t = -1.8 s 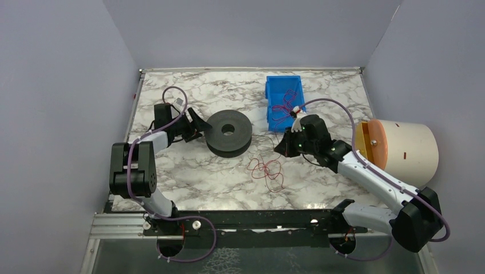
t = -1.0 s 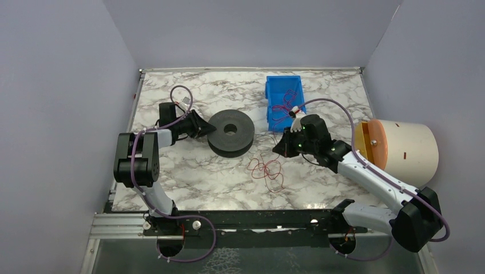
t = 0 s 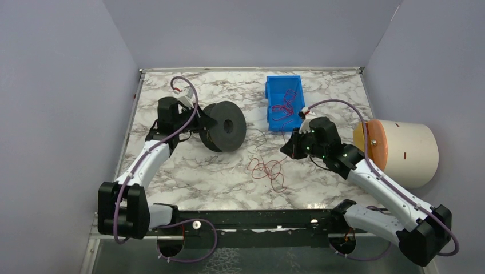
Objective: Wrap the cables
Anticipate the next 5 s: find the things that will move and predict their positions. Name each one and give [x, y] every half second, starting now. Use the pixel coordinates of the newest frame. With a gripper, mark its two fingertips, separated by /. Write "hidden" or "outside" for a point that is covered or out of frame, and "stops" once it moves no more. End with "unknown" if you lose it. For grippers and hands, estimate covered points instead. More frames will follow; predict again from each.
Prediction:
black spool with yellow wire: [223, 126] [216, 129] [228, 133] [236, 131] [239, 131] [239, 135] [238, 138] [237, 141] [238, 143] [240, 143] [248, 140]
robot's left gripper: [217, 121]/[217, 121] [217, 125]/[217, 125] [233, 132]/[233, 132] [245, 130]/[247, 130] [243, 127]/[250, 127] [237, 120]/[253, 123] [216, 110]/[232, 113] [226, 121]/[236, 124] [228, 125]/[228, 125] [228, 126]/[228, 126] [242, 123]/[242, 123]

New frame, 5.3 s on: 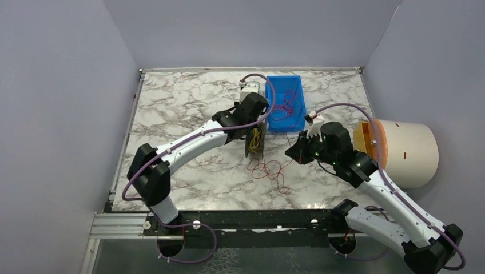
robot's left gripper: [250, 118]/[250, 118] [251, 117]/[253, 117] [249, 115]/[257, 116] [246, 112]/[261, 114] [237, 103]/[252, 106] [238, 119]/[250, 123] [247, 133]/[254, 138] [252, 142]/[256, 146] [255, 143]/[256, 144] stops
robot's right gripper: [286, 152]/[286, 152] [287, 152]/[287, 152] [287, 152]/[287, 152] [286, 153]/[286, 153] [282, 149]/[282, 149] [278, 142]/[278, 142] [275, 136]/[275, 136] [264, 125]/[264, 125] [257, 121]/[257, 121] [260, 126]/[261, 120] [258, 137]/[266, 124]

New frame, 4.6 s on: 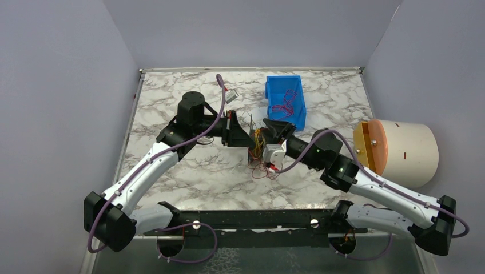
robot's left gripper: [256, 144]/[256, 144] [255, 144]/[255, 144] [255, 143]/[255, 143] [253, 143]/[253, 143] [250, 149]/[250, 149] [251, 156]/[251, 156] [248, 153]/[251, 155] [233, 135]/[241, 139] [229, 132]/[238, 136] [234, 131]/[242, 134] [238, 134]/[251, 137]
robot's right gripper: [260, 128]/[263, 120] [257, 140]/[266, 127] [252, 147]/[262, 136] [251, 142]/[256, 137] [269, 136]/[269, 136] [283, 128]/[283, 128] [287, 130]/[287, 130] [284, 132]/[284, 132] stops

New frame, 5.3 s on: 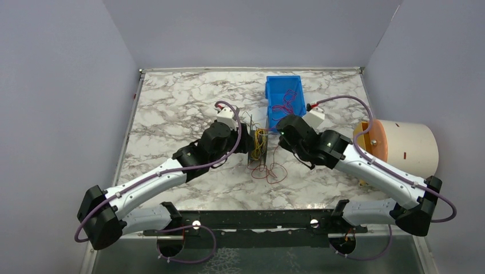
black spool with yellow wire: [258, 142] [258, 142] [258, 142] [258, 142] [258, 142] [258, 143] [257, 144] [254, 147] [253, 149] [253, 150] [250, 143]
robot's left gripper: [238, 135]/[252, 138] [241, 134]/[257, 138] [239, 136]/[255, 139] [241, 136]/[257, 139] [244, 138]/[255, 140] [250, 140]/[250, 140] [249, 140]/[249, 140] [245, 144]/[245, 144] [241, 147]/[241, 147] [241, 147]/[241, 147] [235, 140]/[235, 140]
robot's right gripper: [282, 137]/[282, 137] [277, 141]/[277, 141] [274, 143]/[274, 143] [271, 144]/[271, 144] [272, 145]/[272, 145] [274, 147]/[274, 147] [275, 147]/[275, 147] [284, 136]/[284, 136] [293, 128]/[293, 128] [280, 139]/[280, 139] [270, 145]/[276, 145]

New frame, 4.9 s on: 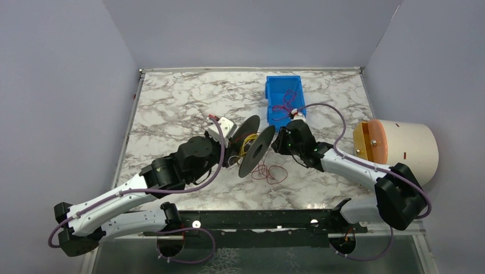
black spool with yellow wire: [251, 146] [248, 130] [243, 117] [241, 114] [243, 112] [245, 108] [246, 116] [247, 126] [247, 139] [249, 148] [247, 153]
thin red cable: [269, 171] [264, 169] [263, 167] [263, 167] [263, 167] [258, 170] [258, 169] [258, 168] [261, 163] [264, 160] [264, 159]
robot's left gripper: [236, 143]/[236, 143] [233, 129]/[233, 129] [227, 119]/[227, 119] [227, 116]/[227, 116] [227, 115]/[227, 115] [232, 110]/[232, 110] [236, 113]/[236, 113] [237, 126]/[237, 126] [239, 137]/[239, 137] [238, 144]/[238, 144] [237, 146]/[237, 146]
robot's right gripper: [273, 144]/[277, 145] [260, 147]/[268, 147] [263, 147]/[271, 146] [260, 155]/[267, 149] [258, 165]/[261, 161] [254, 172]/[254, 172] [250, 170]/[250, 170] [254, 149]/[254, 149] [264, 133]/[264, 133] [272, 124]/[272, 124] [274, 129]/[275, 128]

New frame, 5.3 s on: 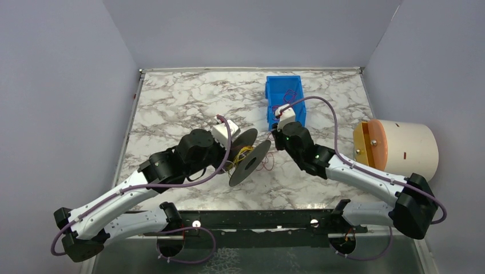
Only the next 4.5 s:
black spool with yellow wire: [246, 157] [244, 154] [245, 149] [243, 137] [240, 122] [237, 111] [239, 103] [242, 121] [239, 139] [236, 148]
thin red cable: [264, 158] [267, 156] [267, 155] [263, 150] [258, 146] [258, 149] [249, 170] [243, 171] [245, 162] [251, 158]
robot's left gripper: [233, 151]/[233, 151] [230, 148]/[230, 148] [229, 145]/[229, 145] [225, 134]/[225, 134] [220, 119]/[220, 119] [222, 111]/[222, 111] [225, 105]/[225, 105] [233, 115]/[233, 115] [232, 129]/[232, 129] [230, 138]/[230, 138]
robot's right gripper: [273, 132]/[277, 131] [266, 136]/[274, 134] [259, 143]/[267, 141] [257, 143]/[261, 142] [259, 152]/[259, 152] [263, 163]/[263, 163] [257, 175]/[257, 175] [253, 173]/[253, 173] [258, 158]/[258, 158] [263, 143]/[263, 143]

